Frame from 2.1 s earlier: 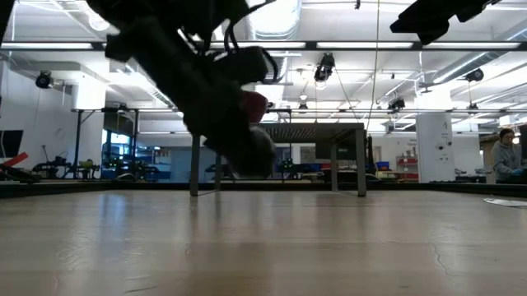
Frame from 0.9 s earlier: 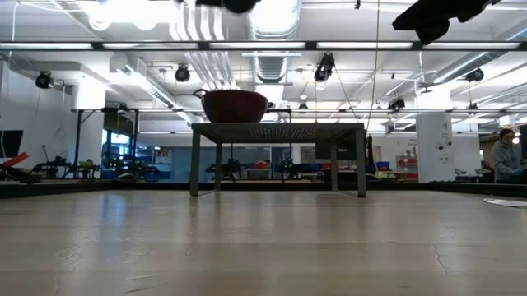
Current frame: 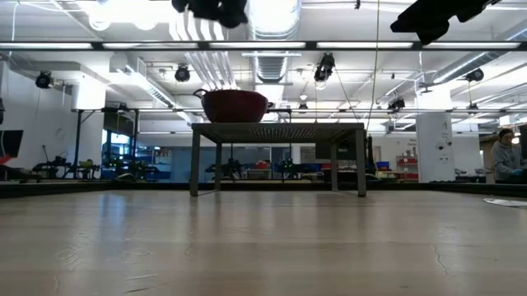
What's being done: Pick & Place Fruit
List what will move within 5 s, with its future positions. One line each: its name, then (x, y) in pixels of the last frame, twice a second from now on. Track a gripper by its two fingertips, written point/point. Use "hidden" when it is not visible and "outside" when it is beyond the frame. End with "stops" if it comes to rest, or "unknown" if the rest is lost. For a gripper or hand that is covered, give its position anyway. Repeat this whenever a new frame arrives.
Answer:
dark round fruit: (231, 12) (230, 53) (231, 72) (230, 81) (228, 91) (228, 95) stops
robot's left gripper: (228, 19)/(246, 19) (227, 62)/(244, 60) (229, 79)/(245, 79) (225, 94)/(241, 95) (225, 100)/(241, 101) (224, 101)/(241, 101) (227, 89)/(246, 89) (221, 66)/(239, 64) (227, 33)/(244, 26) (220, 47)/(235, 45) (214, 83)/(230, 81)

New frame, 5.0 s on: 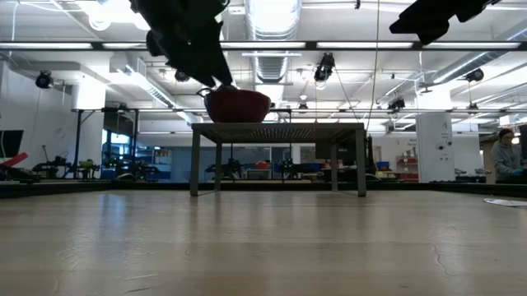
robot's left gripper: (214, 83)/(230, 81) (220, 112)/(229, 107) (191, 151)/(193, 157) (187, 155)/(188, 162) stops
robot's right gripper: (401, 20)/(392, 30) (403, 19)/(391, 31) (403, 18)/(391, 32) (402, 20)/(392, 30) (400, 21)/(393, 29) (396, 15)/(392, 20) (365, 8)/(362, 12) (415, 90)/(414, 96) (487, 102)/(501, 106) outside outside

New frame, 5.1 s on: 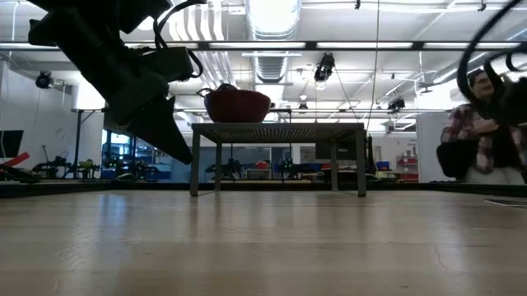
knife with shiny blade: (524, 204) (519, 203) (516, 203) (511, 201) (506, 198) (500, 195) (501, 193) (492, 155) (487, 87) (432, 79) (377, 70)
robot's right gripper: outside outside outside outside outside outside outside outside outside (498, 72)/(499, 73) (400, 69)/(402, 70)

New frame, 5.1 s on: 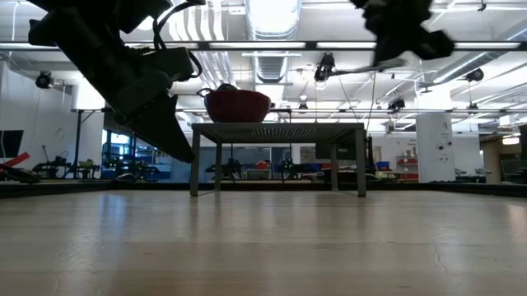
knife with shiny blade: (366, 68) (335, 93) (310, 115) (310, 120) stops
robot's left gripper: (184, 158)/(192, 159) (184, 158)/(192, 159) (184, 158)/(192, 159) (185, 158)/(192, 159) (184, 158)/(192, 159) (184, 158)/(192, 159) (186, 157)/(194, 158) (196, 117)/(209, 115) (184, 42)/(189, 28) (155, 76)/(152, 63) (142, 83)/(134, 72)
robot's right gripper: (379, 69)/(381, 70) (325, 89)/(326, 90) (316, 115)/(318, 115) (318, 118)/(319, 118) (314, 125)/(316, 126) (309, 122)/(321, 126) (311, 49)/(318, 56) outside (382, 31)/(382, 31) (405, 40)/(405, 40) (403, 80)/(403, 80)

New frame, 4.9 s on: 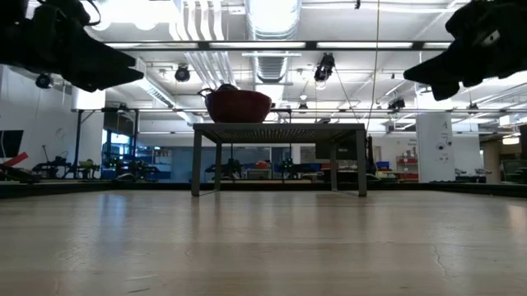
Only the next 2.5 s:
robot's left gripper: (144, 80)/(137, 68) (136, 93)/(127, 80) stops
robot's right gripper: (404, 76)/(404, 76) (399, 108)/(399, 108) (401, 118)/(401, 118) stops

